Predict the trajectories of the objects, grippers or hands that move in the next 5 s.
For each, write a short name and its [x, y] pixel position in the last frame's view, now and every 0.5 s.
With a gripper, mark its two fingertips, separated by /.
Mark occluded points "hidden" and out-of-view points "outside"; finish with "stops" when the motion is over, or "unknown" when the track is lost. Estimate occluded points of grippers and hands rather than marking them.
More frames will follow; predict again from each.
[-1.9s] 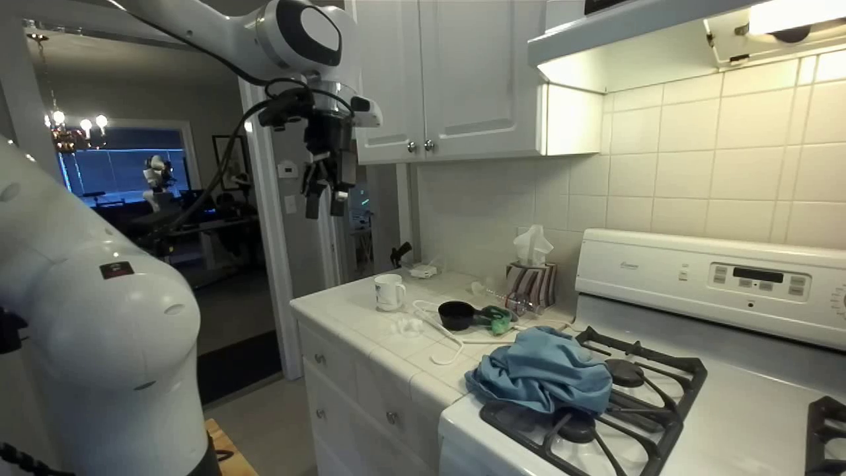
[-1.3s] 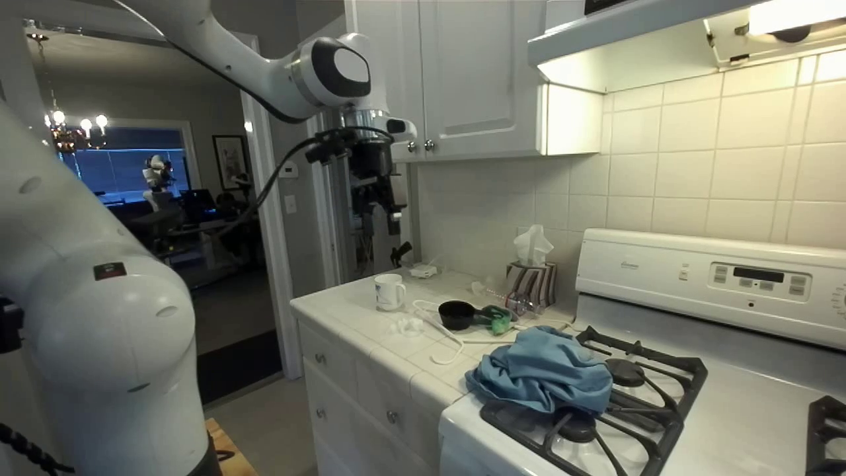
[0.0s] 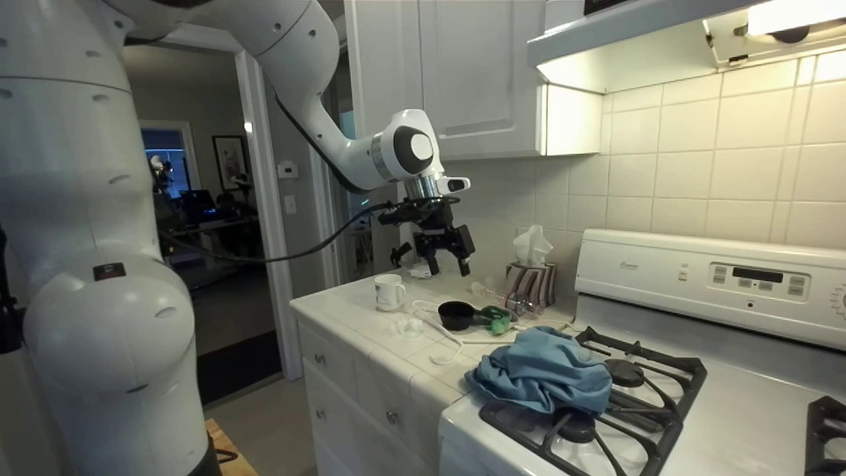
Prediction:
black measuring cup: [460, 315] [460, 315] [460, 315] [460, 315] [460, 314] [446, 290] [421, 260] [390, 256] [366, 270] [361, 290] [362, 290]
gripper: [466, 274]/[438, 274] [449, 299]/[421, 294] [448, 305]/[419, 301] [448, 312]/[429, 309] [440, 313]/[437, 313] [435, 288]/[434, 288] [404, 257]/[403, 257] [375, 254]/[374, 254] [353, 273]/[352, 273] [350, 290]/[347, 291] [368, 273]/[353, 279]

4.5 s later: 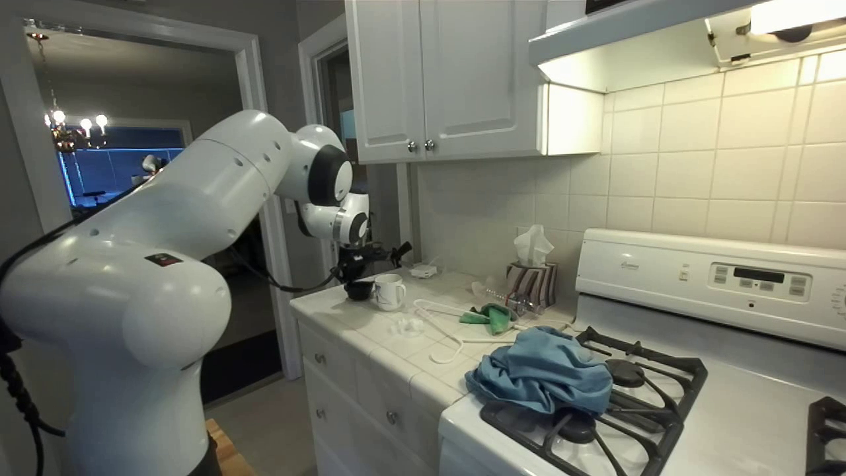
gripper: [350, 289]/[348, 290] [365, 275]/[352, 280] [406, 247]/[383, 256] [455, 257]/[428, 264] [468, 300]/[437, 302] [447, 314]/[416, 314] [446, 320]/[417, 320] [453, 315]/[422, 316] [453, 316]/[423, 318] [447, 322]/[429, 324] [439, 324]/[435, 324]

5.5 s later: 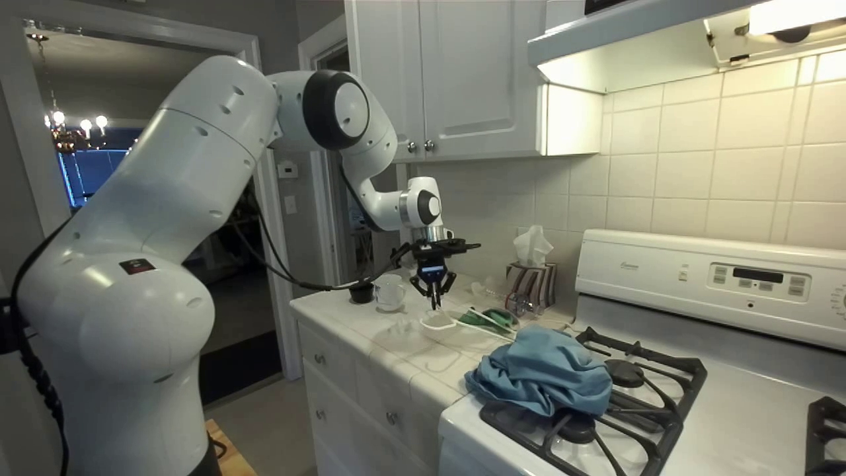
white plastic hanger: [469, 321] [466, 302] [454, 284] [439, 265] [441, 254] [445, 247] [451, 241] [454, 233] [452, 227] [446, 216] [439, 201]
gripper: [439, 308]/[436, 309] [434, 280]/[431, 280] [428, 255]/[425, 256] [425, 226]/[422, 227] [434, 213]/[431, 215] [438, 205]/[436, 207] [434, 188]/[432, 190] [429, 190]/[428, 192] [431, 189]/[429, 191] [405, 177]/[404, 179] [407, 171]/[406, 172]

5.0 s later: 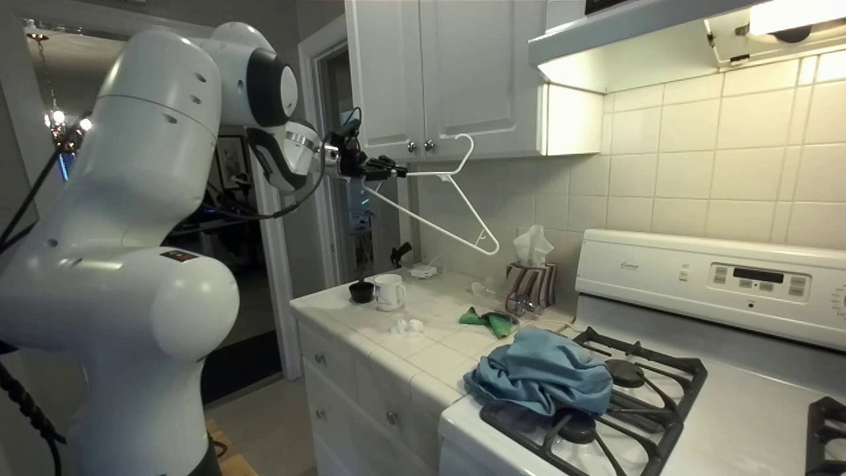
white plastic hanger: [439, 201] [431, 190] [427, 241] [423, 294] stops
gripper: [407, 171]/[406, 172] [402, 176]/[401, 177] [390, 192]/[389, 193] [393, 189]/[392, 190] [401, 211]/[400, 212] [407, 233]/[407, 233] [403, 262]/[403, 262] [391, 276]/[394, 281] [392, 274]/[397, 282] [410, 273]/[428, 280] [439, 268]/[450, 276]

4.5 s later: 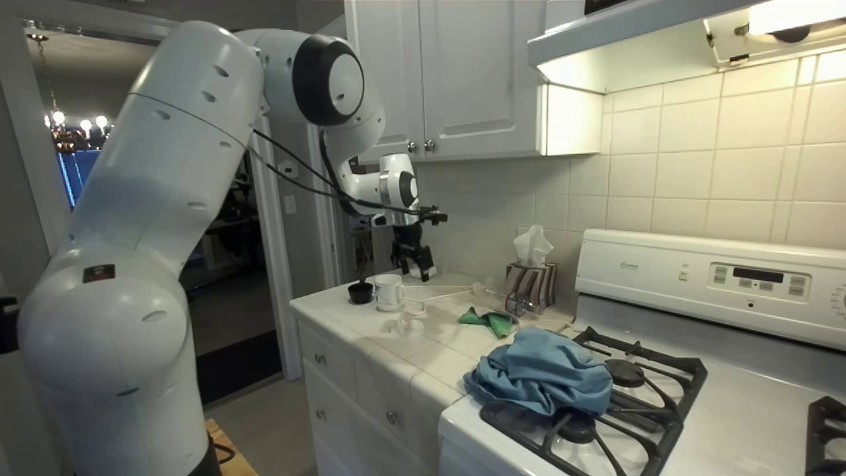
gripper: [408, 274]/[425, 280] [438, 267]/[450, 276] [465, 276]/[467, 287] [473, 278]/[469, 291] [471, 284]/[456, 298] [477, 289]/[452, 299] [486, 289]/[454, 295] [488, 282]/[456, 286] [493, 281]/[462, 282] [520, 268]/[491, 266] [528, 241]/[504, 240]

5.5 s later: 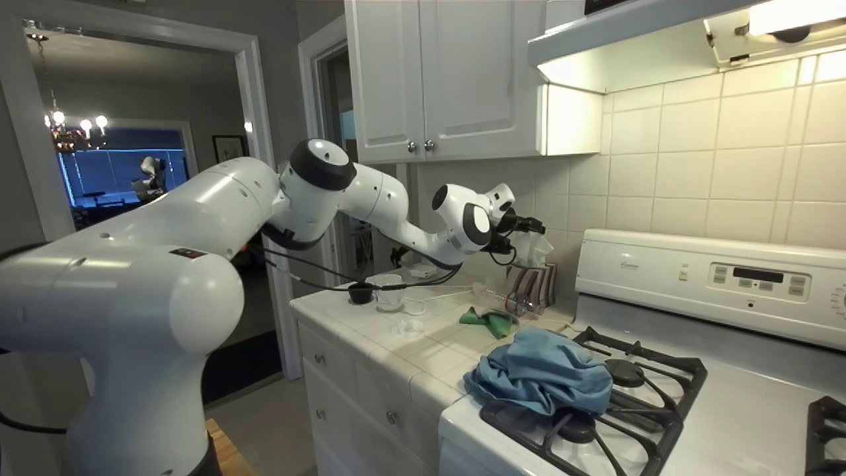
clear plastic bottle: [506, 299] [506, 299] [504, 303] [501, 306] [484, 318] [462, 330] stops
striped tissue box: [530, 286] [530, 286] [513, 287] [503, 289] [498, 291] stops
white tissue: [531, 247] [530, 247] [507, 248] [503, 266] [497, 272] [492, 258] [485, 239] [474, 219] [462, 218] [454, 274] [480, 320]
gripper: [541, 229]/[527, 229] [513, 247]/[512, 247] [488, 225]/[488, 225] [502, 256]/[502, 256] [488, 267]/[488, 267] [493, 236]/[492, 237] [504, 197]/[504, 197] [493, 166]/[492, 166] [450, 178]/[449, 178] [459, 237]/[459, 237] [462, 283]/[462, 283]

